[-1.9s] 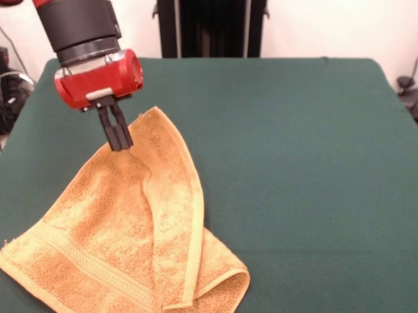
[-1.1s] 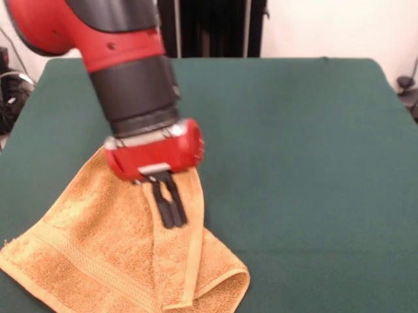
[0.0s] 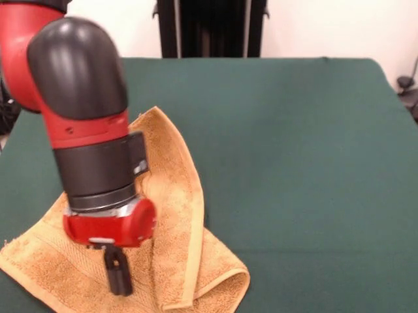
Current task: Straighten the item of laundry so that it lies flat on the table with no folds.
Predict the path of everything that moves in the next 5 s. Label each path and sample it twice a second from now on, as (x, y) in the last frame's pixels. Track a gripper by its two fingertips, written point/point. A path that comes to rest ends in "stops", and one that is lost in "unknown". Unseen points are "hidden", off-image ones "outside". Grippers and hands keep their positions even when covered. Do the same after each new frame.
gripper: (126, 297)/(126, 297) (126, 303)/(104, 300) (123, 303)/(97, 299) (120, 303)/(94, 299) (127, 304)/(100, 300) (190, 310)/(159, 307) (203, 307)/(172, 305) (177, 264)/(149, 263) (169, 243)/(141, 242) (209, 264)/(178, 263) (232, 305)/(200, 304)

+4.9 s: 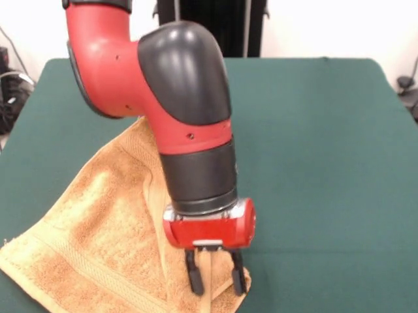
gripper: (237, 297)/(205, 296) (211, 287)/(181, 288) (162, 276)/(134, 277) outside outside outside (150, 297)/(120, 294) (99, 231)/(72, 228) (96, 252)/(68, 247) (124, 289)/(96, 284) outside/(144, 312)

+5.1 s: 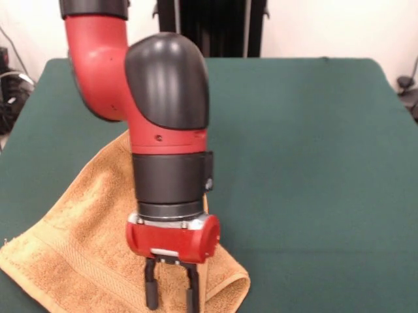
orange towel: (132, 243) (132, 243) (131, 244) (129, 246) (126, 250) (123, 253) (121, 254) (119, 254) (116, 254) stops

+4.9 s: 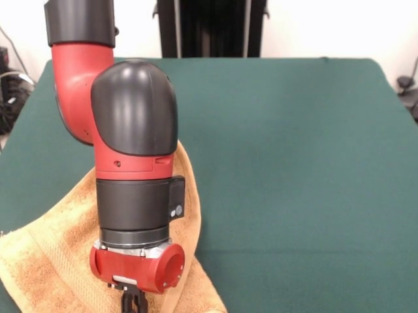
orange towel: (114, 254) (114, 254) (119, 251) (133, 241) (139, 232) (146, 226) (150, 224) (151, 222) (153, 220) (201, 201) (243, 192)
gripper: outside outside (128, 312)/(128, 312) (169, 259)/(169, 259) (182, 223)/(182, 223) (200, 205)/(200, 205) (232, 186)/(232, 186) (240, 178)/(240, 178) (251, 167)/(251, 167) (306, 131)/(306, 131) (339, 111)/(339, 111)

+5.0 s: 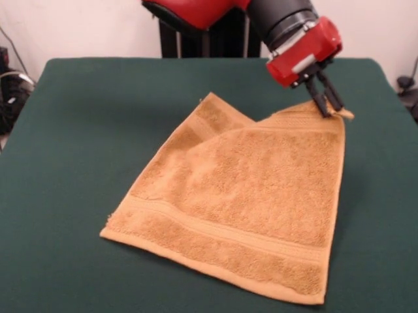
orange towel: (243, 192) (253, 185) (254, 182) stops
gripper: (339, 111)/(339, 111) (350, 118)/(350, 118) (344, 121)/(344, 121) (325, 117)/(325, 117) (310, 111)/(292, 123) (308, 109)/(289, 121) (313, 102)/(296, 115) (284, 26)/(269, 45) (210, 34)/(195, 47) (218, 128)/(198, 130) (211, 151)/(192, 151)

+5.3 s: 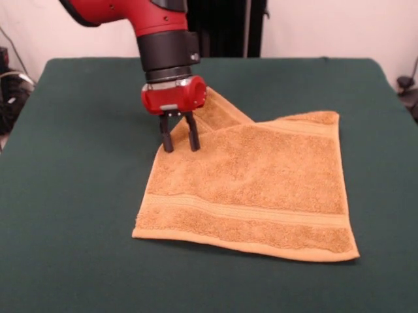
orange towel: (250, 180) (238, 175) (235, 172) (233, 171) (238, 187) (234, 195) stops
gripper: (193, 151)/(173, 152) (187, 136)/(168, 140) (194, 124)/(175, 131) (193, 128)/(173, 135) (193, 154)/(171, 158) (178, 187)/(158, 185) (164, 189)/(147, 184) (125, 195)/(108, 186) (87, 181)/(69, 174) (92, 137)/(72, 133) (166, 140)/(142, 139)

